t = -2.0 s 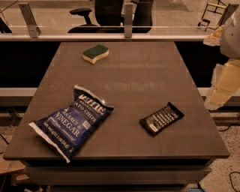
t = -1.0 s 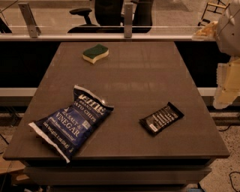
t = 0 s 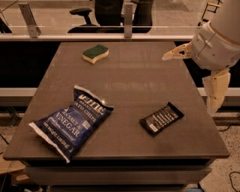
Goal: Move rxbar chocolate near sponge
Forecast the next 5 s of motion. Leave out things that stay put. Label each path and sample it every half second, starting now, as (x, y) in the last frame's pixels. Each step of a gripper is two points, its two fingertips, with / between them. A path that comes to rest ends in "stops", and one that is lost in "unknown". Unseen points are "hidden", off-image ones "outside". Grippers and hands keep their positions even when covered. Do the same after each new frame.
black rxbar chocolate bar: (162, 119) (162, 119) (162, 119) (162, 119) (162, 119) (162, 119) (162, 119) (162, 119) (164, 121) (168, 124) (169, 123)
robot gripper: (163, 58)/(211, 113) (158, 69)/(203, 119) (156, 79)/(196, 128) (159, 82)/(193, 131) (161, 85)/(193, 135) (156, 88)/(191, 137) (151, 93)/(189, 140) (150, 103)/(184, 140) (154, 109)/(180, 137) (159, 115)/(176, 134) (161, 114)/(174, 130)

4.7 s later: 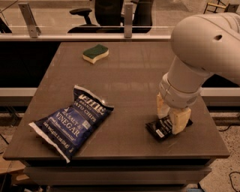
black rxbar chocolate bar: (169, 126) (168, 121) (167, 117) (170, 114) (174, 108) (179, 100) (183, 88) (183, 71) (179, 55) (173, 48) (169, 44)
robot gripper: (161, 116)/(175, 132) (160, 113)/(174, 128) (159, 109)/(173, 124) (162, 106)/(176, 121) (166, 100)/(180, 115) (171, 93)/(185, 108) (175, 81)/(189, 96) (176, 64)/(189, 78) (173, 49)/(186, 61) (167, 41)/(179, 53) (164, 37)/(175, 50)

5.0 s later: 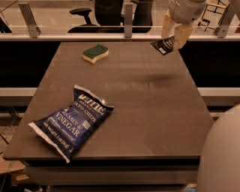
black rxbar chocolate bar: (169, 44) (164, 51) (152, 57) (147, 56) (146, 58) (143, 59) (138, 58) (135, 56) (130, 56) (126, 57) (122, 57)
robot gripper: (164, 37)/(175, 50) (159, 44)/(169, 57) (146, 50)/(157, 64) (142, 49)/(153, 63) (141, 50)/(152, 65) (138, 52)/(149, 66) (134, 51)/(144, 65) (130, 50)/(141, 63) (126, 49)/(136, 62) (121, 51)/(132, 63) (117, 52)/(127, 63)

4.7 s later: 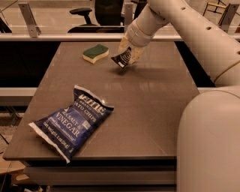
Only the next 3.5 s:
black rxbar chocolate bar: (124, 57) (120, 57) (116, 57) (113, 57) (111, 57) (109, 57) (108, 58) (107, 59)
robot gripper: (119, 51)/(130, 63) (115, 52)/(126, 63) (111, 52)/(122, 63) (108, 52)/(118, 63) (106, 52)/(116, 63) (105, 51)/(115, 62) (100, 44)/(118, 65) (96, 36)/(121, 67)

